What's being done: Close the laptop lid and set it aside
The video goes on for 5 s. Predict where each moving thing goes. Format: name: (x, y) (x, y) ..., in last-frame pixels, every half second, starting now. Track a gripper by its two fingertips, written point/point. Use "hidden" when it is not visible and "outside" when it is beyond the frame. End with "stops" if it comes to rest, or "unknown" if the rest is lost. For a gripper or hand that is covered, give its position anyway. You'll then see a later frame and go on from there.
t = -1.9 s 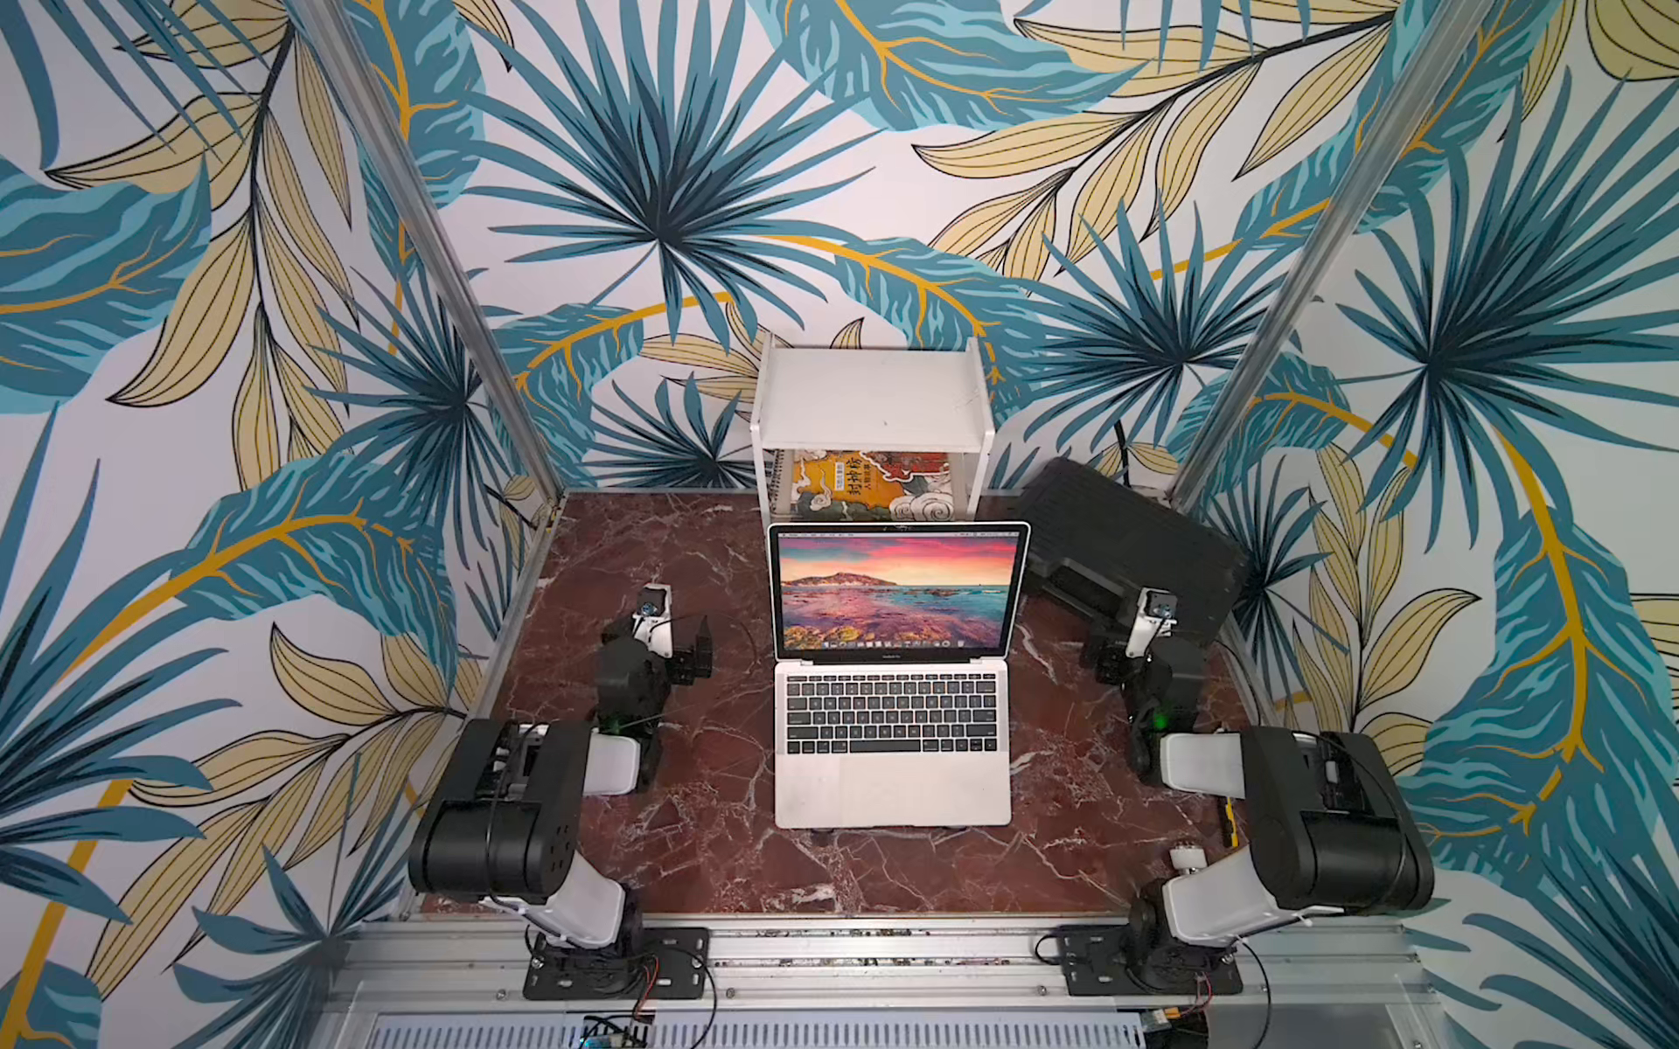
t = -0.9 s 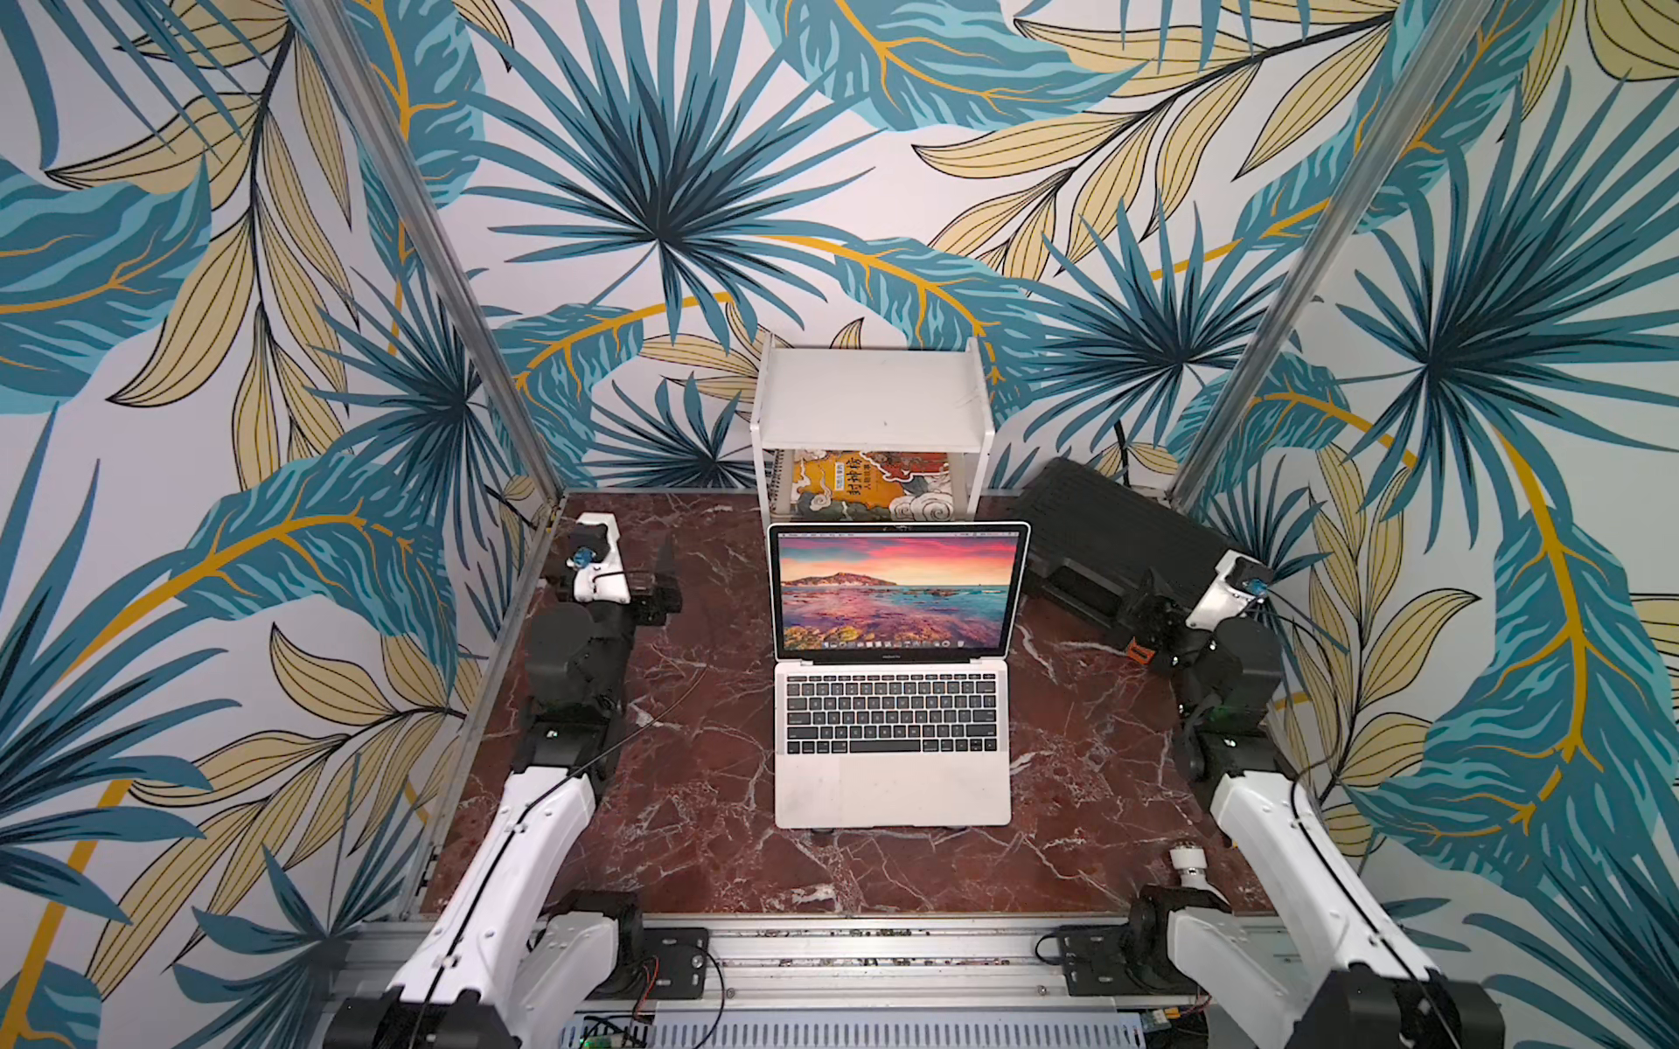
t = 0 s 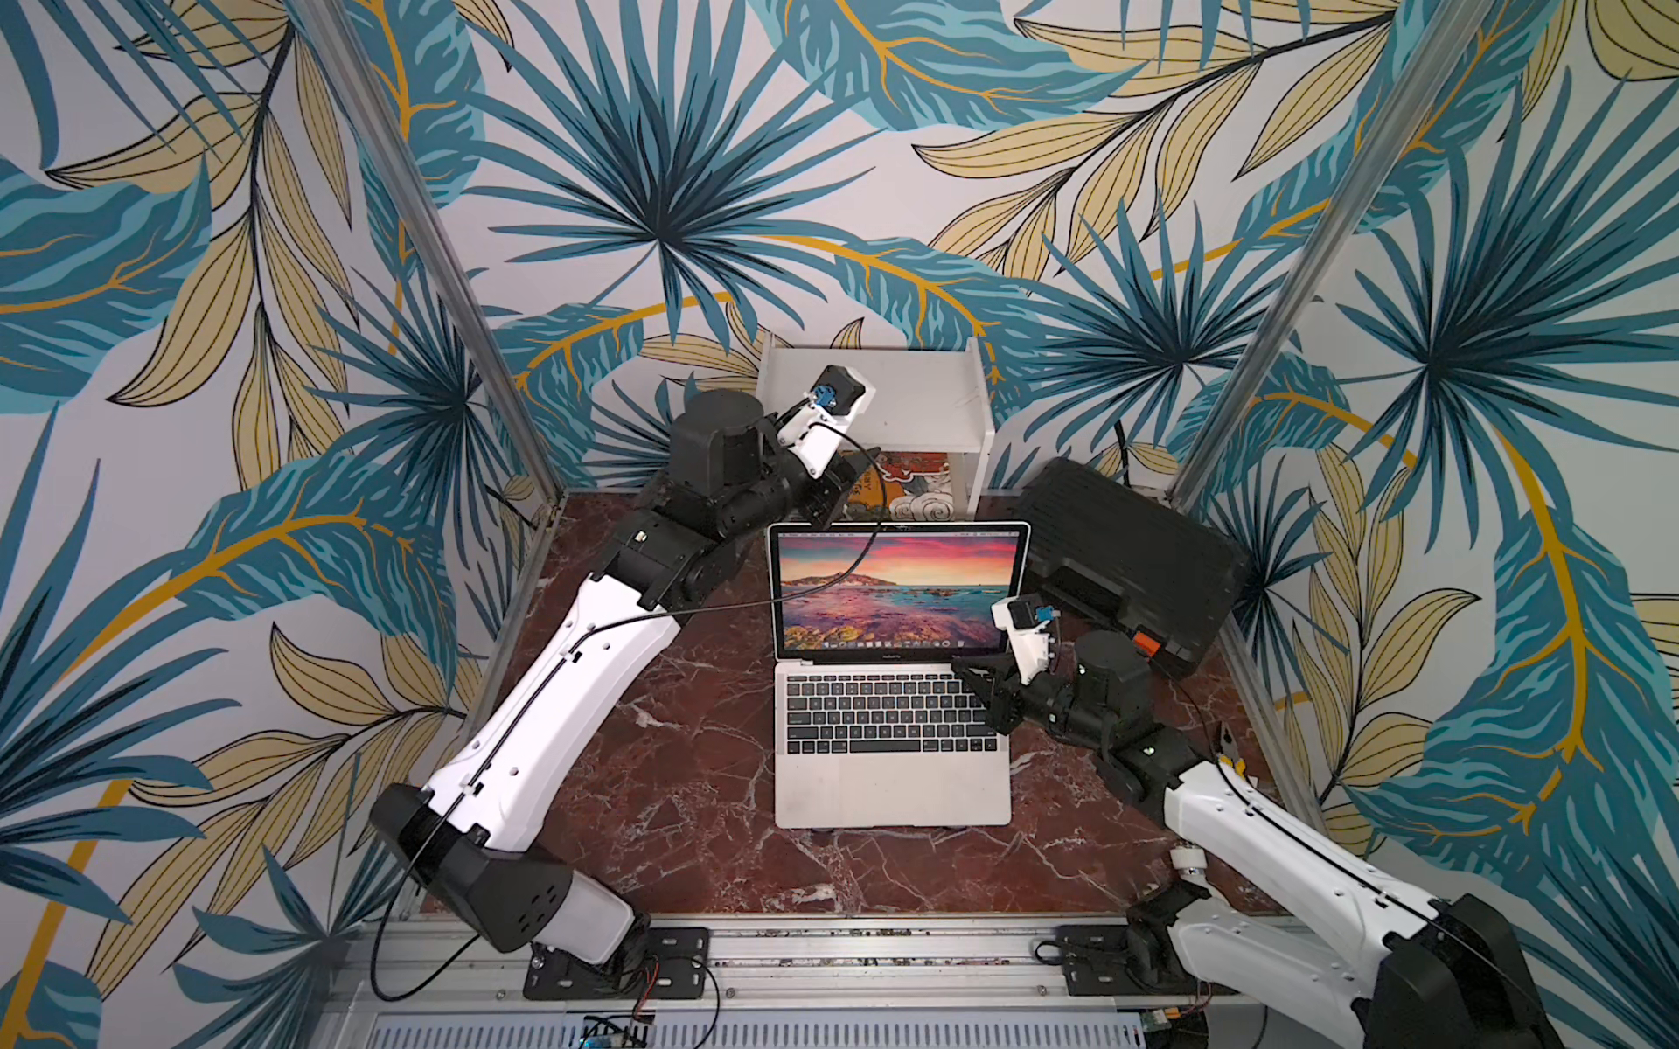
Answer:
silver laptop: (895, 674) (895, 674) (895, 674) (895, 674) (895, 674) (895, 674) (895, 677) (897, 690) (899, 699) (900, 712) (902, 726)
robot's left gripper: (847, 424)/(876, 451) (897, 452)/(901, 457) (901, 482)/(904, 486) (902, 483)/(923, 515) (912, 485)/(934, 538) (914, 503)/(933, 555) (928, 530)/(940, 568) (939, 561)/(949, 597) (940, 574)/(952, 611) (957, 597)/(968, 635) (972, 629)/(985, 671)
robot's right gripper: (953, 664)/(955, 664) (947, 673)/(948, 672) (947, 673)/(947, 672) (947, 673)/(948, 672) (947, 673)/(947, 672) (947, 672)/(948, 671) (949, 671)/(949, 670) (967, 668)/(969, 667) (1066, 658)/(1069, 658) (1070, 628)/(1072, 628) (1096, 614)/(1098, 614)

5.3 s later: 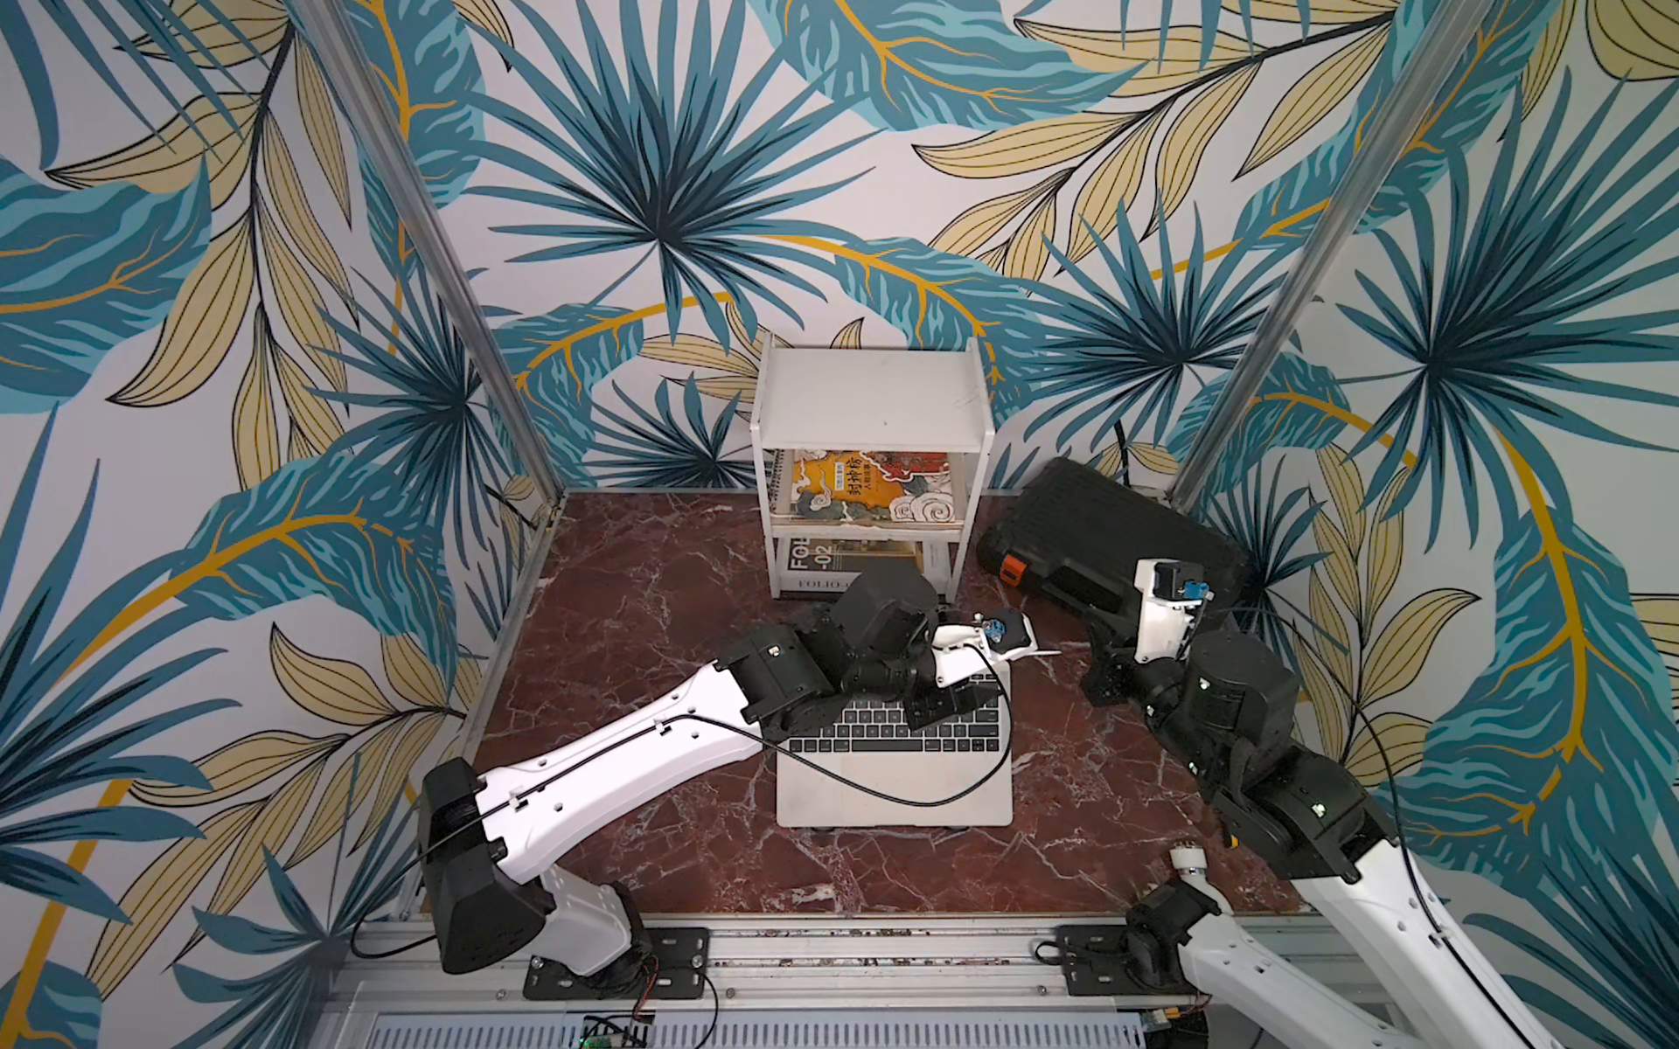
robot's left gripper: (986, 652)/(999, 697) (979, 706)/(994, 758) (969, 692)/(989, 759) (900, 605)/(938, 660) (847, 633)/(876, 661) (846, 673)/(872, 701) (839, 695)/(866, 722) (824, 713)/(851, 738) (821, 711)/(851, 738) (768, 659)/(817, 688) (735, 671)/(779, 684)
robot's right gripper: (1087, 613)/(1089, 613) (1080, 612)/(1082, 612) (1054, 613)/(1056, 613) (988, 632)/(989, 632) (961, 673)/(963, 673) (956, 683)/(958, 682) (957, 695)/(959, 694) (956, 702)/(958, 701) (960, 709)/(962, 708) (1000, 673)/(1044, 666) (1036, 687)/(1068, 701)

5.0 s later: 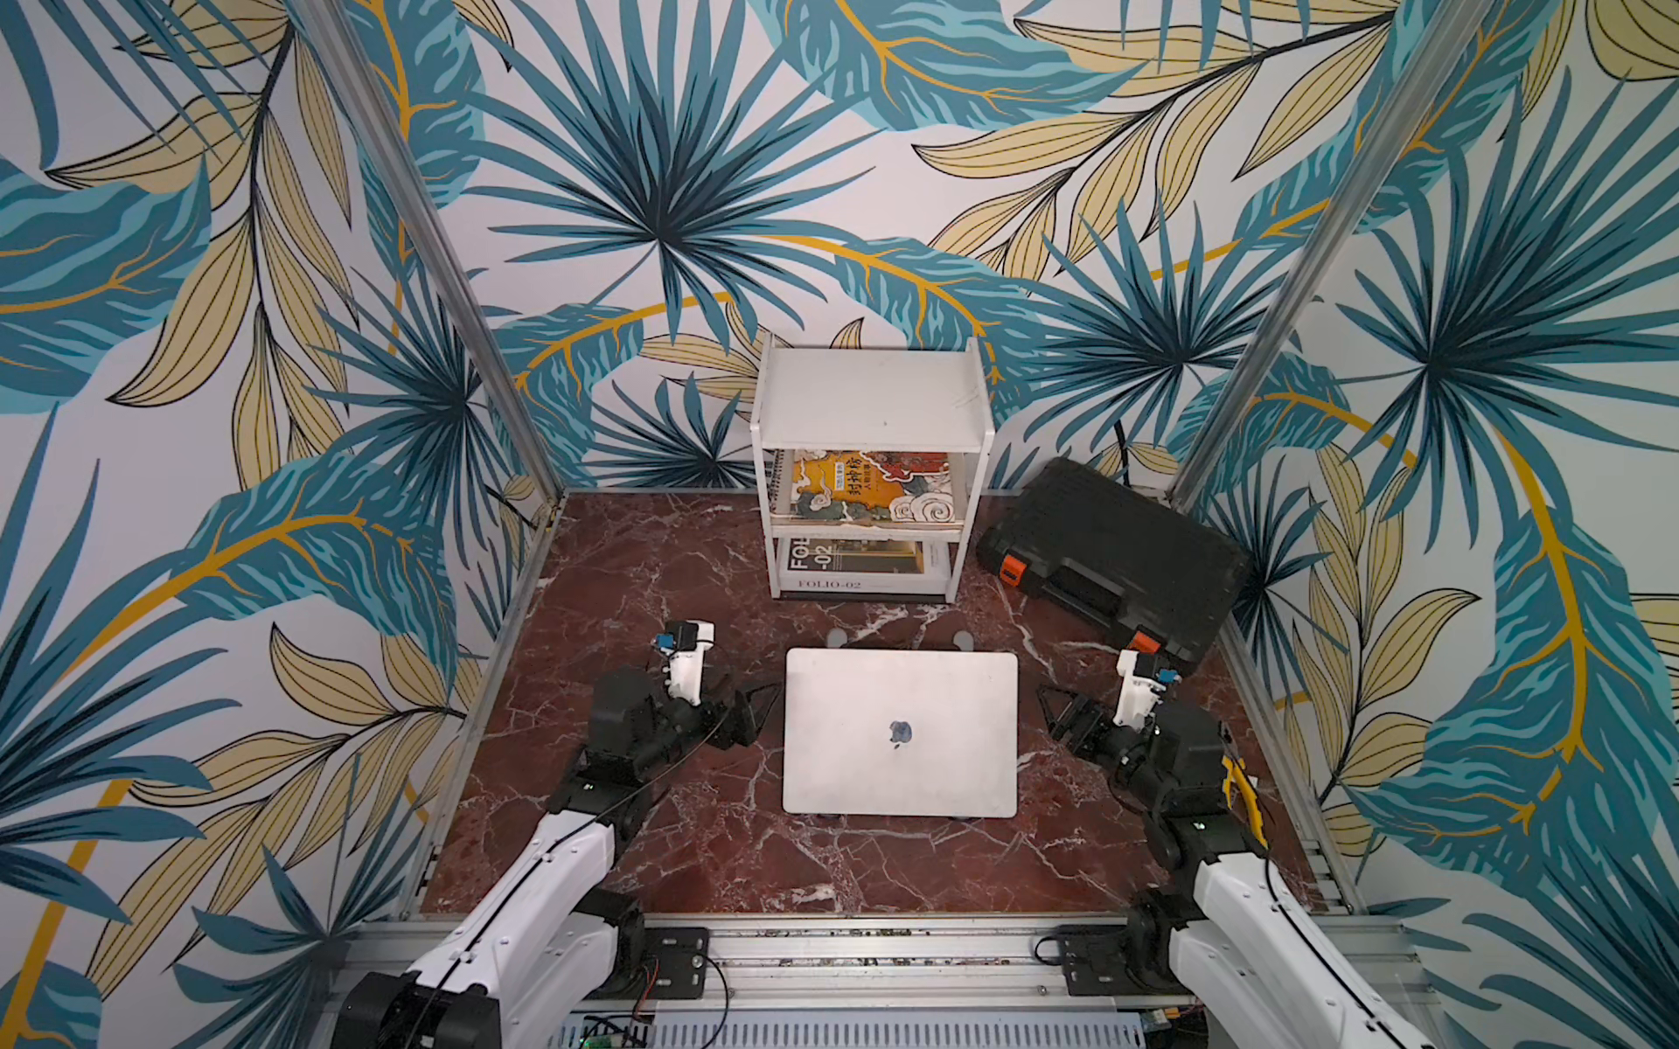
silver laptop: (900, 732) (900, 732) (900, 732) (898, 733) (897, 734) (901, 734) (905, 736) (905, 736) (909, 727) (916, 672) (918, 553)
robot's left gripper: (735, 671)/(779, 684) (764, 696)/(795, 702) (777, 699)/(801, 705) (789, 706)/(810, 712) (796, 708)/(810, 712) (800, 712)/(808, 714) (801, 713)/(808, 715) (799, 713)/(806, 714) (799, 709)/(806, 711) (794, 652)/(803, 652) (786, 532)/(798, 530)
robot's right gripper: (1037, 687)/(1068, 701) (1005, 678)/(1023, 684) (994, 680)/(1005, 684) (996, 677)/(1002, 680) (991, 686)/(997, 689) (988, 697)/(996, 702) (993, 708)/(998, 712) (996, 705)/(999, 707) (1006, 703)/(1009, 703) (1023, 651)/(1025, 653) (1038, 533)/(1041, 539)

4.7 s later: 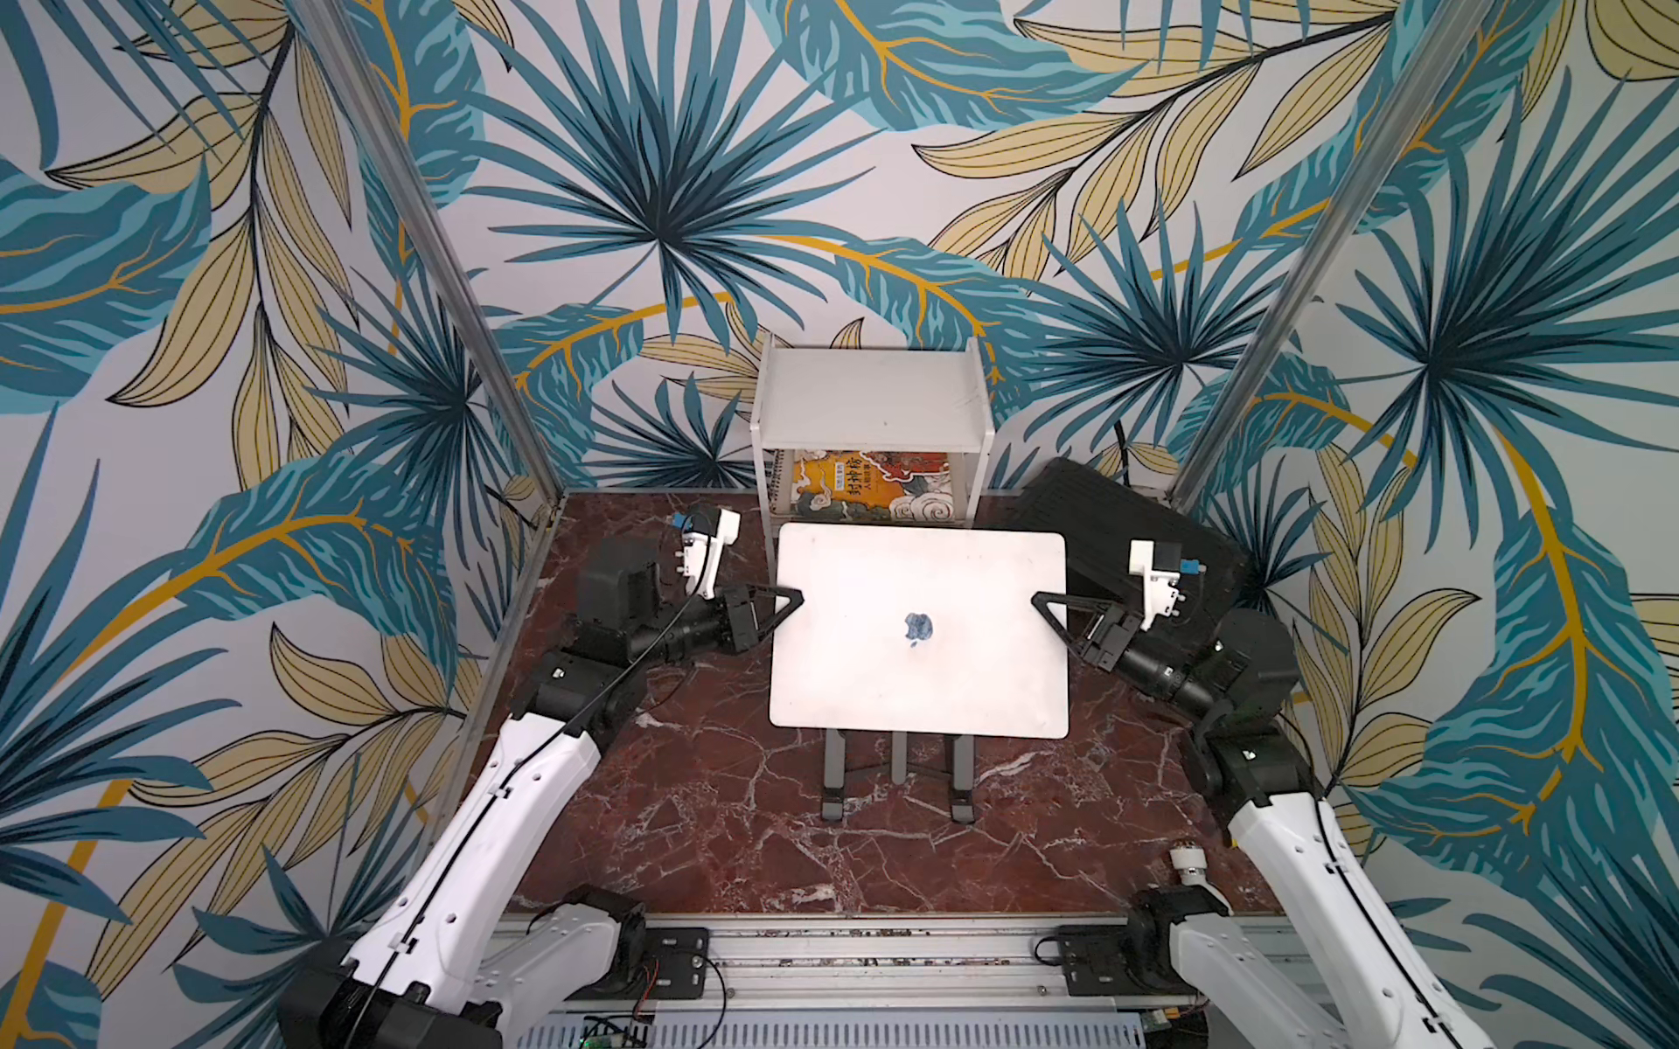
silver laptop: (918, 629) (918, 485) (899, 382) (884, 374) (888, 375) (894, 384) (901, 388) (902, 388) (899, 387) stops
robot's left gripper: (790, 596)/(800, 596) (782, 449)/(795, 445) (775, 357)/(785, 351) (773, 360)/(787, 350) (762, 353)/(788, 335) (730, 337)/(765, 329) (737, 395)/(772, 390) stops
robot's right gripper: (1035, 597)/(1037, 600) (1040, 455)/(1041, 463) (1006, 344)/(1007, 353) (986, 329)/(987, 337) (988, 333)/(989, 341) (991, 356)/(991, 365) (1003, 358)/(1004, 366) (1002, 360)/(1003, 369) (998, 359)/(999, 368) (991, 357)/(993, 366) (981, 355)/(983, 364)

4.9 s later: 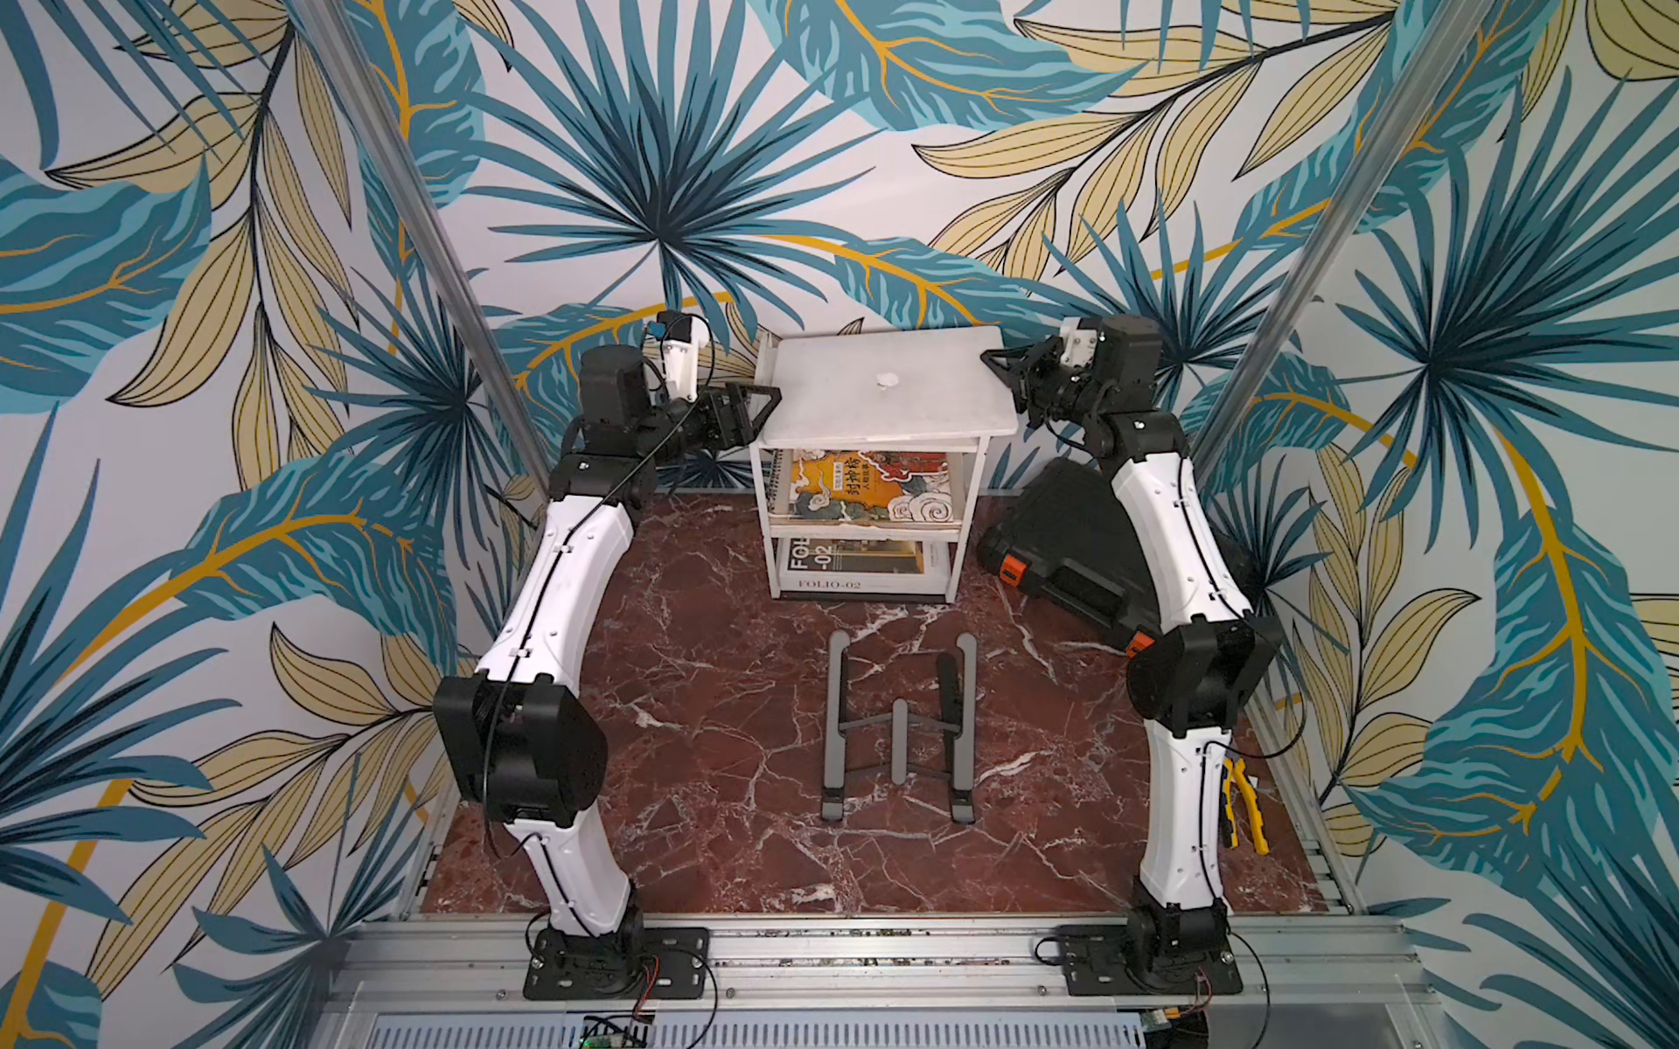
robot's left gripper: (742, 393)/(779, 393) (744, 392)/(780, 392) (743, 394)/(780, 394) (728, 381)/(777, 382) (702, 362)/(760, 364) (640, 386)/(716, 389) (571, 494)/(660, 489) (586, 630)/(666, 623) (582, 678)/(659, 668) (606, 668)/(678, 666) (621, 633)/(690, 631)
robot's right gripper: (983, 356)/(985, 365) (978, 356)/(980, 365) (972, 348)/(983, 378) (961, 362)/(982, 409) (984, 356)/(1010, 402) (1033, 369)/(1076, 407) (1097, 505)/(1165, 528) (1106, 633)/(1184, 643) (1127, 667)/(1204, 689) (1113, 655)/(1186, 675) (1118, 635)/(1190, 656)

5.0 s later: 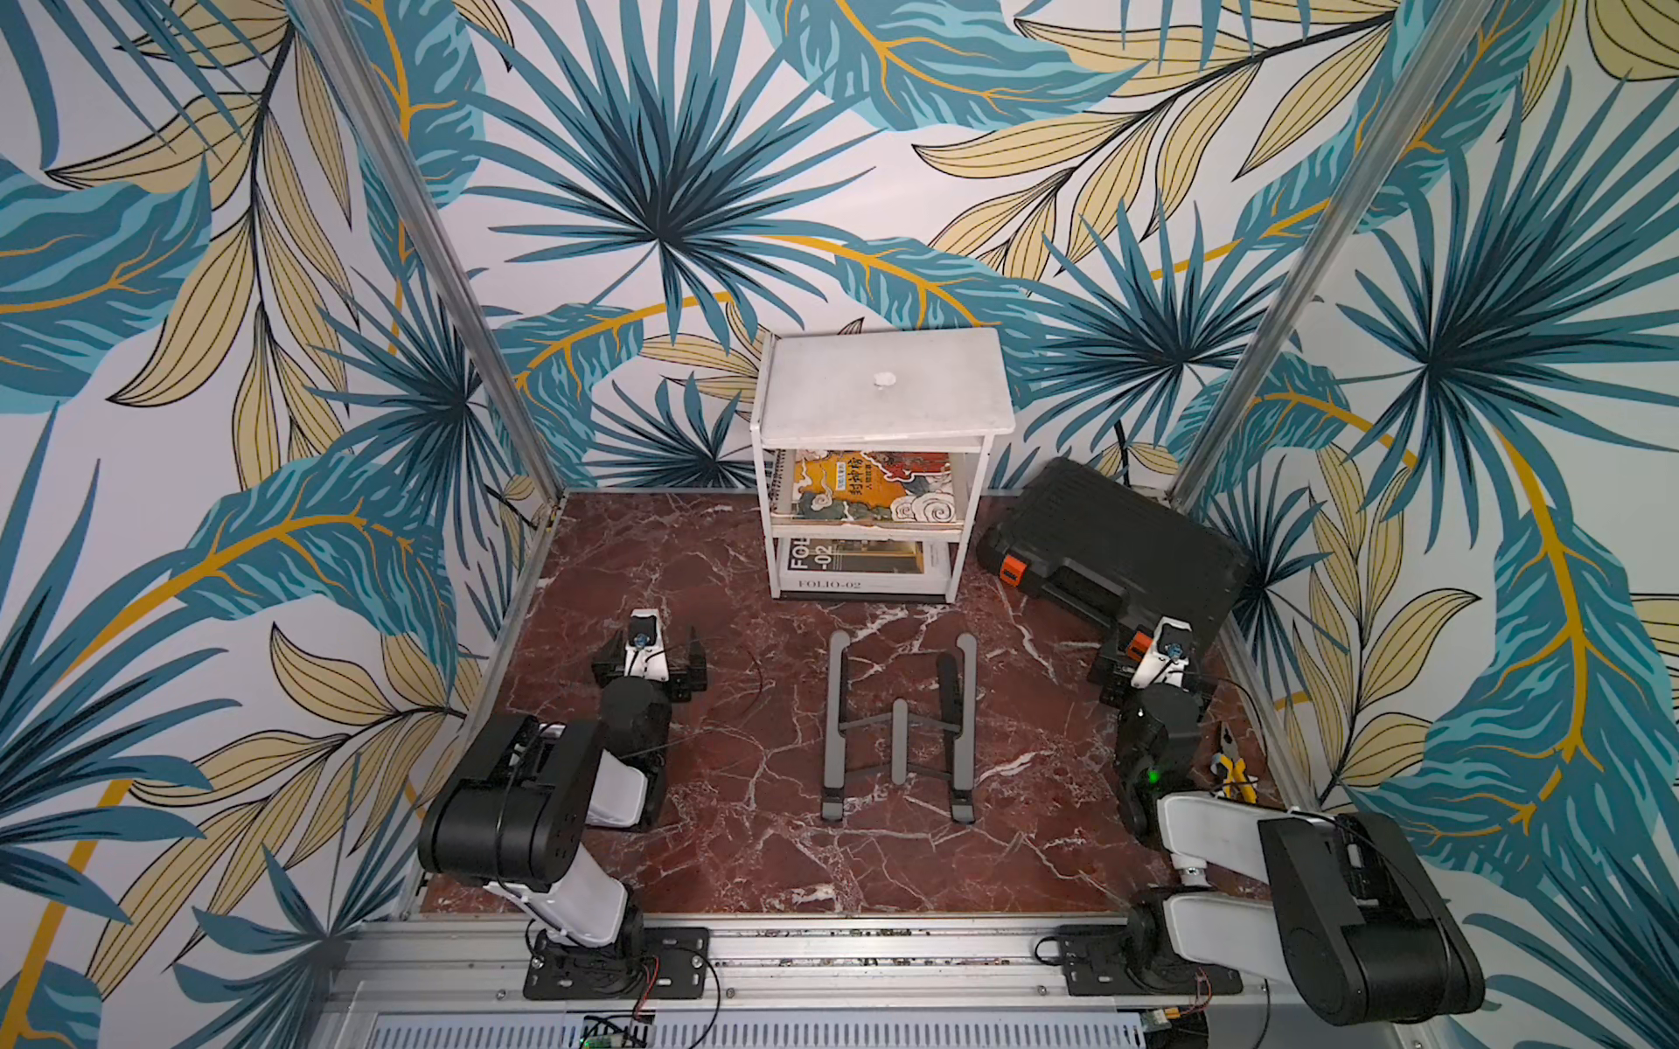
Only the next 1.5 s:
robot's right gripper: (1118, 635)/(1190, 656) (1138, 635)/(1205, 657) (1095, 616)/(1159, 625) (1102, 620)/(1169, 632)

